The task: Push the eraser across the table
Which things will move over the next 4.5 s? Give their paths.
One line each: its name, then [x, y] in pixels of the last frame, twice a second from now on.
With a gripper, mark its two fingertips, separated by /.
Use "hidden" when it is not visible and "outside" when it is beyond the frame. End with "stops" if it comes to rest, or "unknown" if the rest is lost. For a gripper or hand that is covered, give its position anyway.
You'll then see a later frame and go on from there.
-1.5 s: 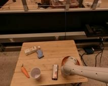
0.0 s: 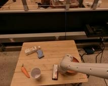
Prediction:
rectangular whiteboard eraser: [55, 72] [55, 72] [54, 72] [54, 72] [53, 72] [52, 72] [51, 72] [51, 72] [50, 73] [50, 73]
robot's right gripper: [60, 71]/[59, 70] [59, 72]/[58, 71] [58, 72]/[57, 71] [57, 71]/[56, 70] [55, 70]/[55, 69] [54, 69]/[53, 68] [53, 69]/[52, 68] [52, 69]/[51, 68] [52, 70]/[51, 69] [52, 70]/[51, 69]

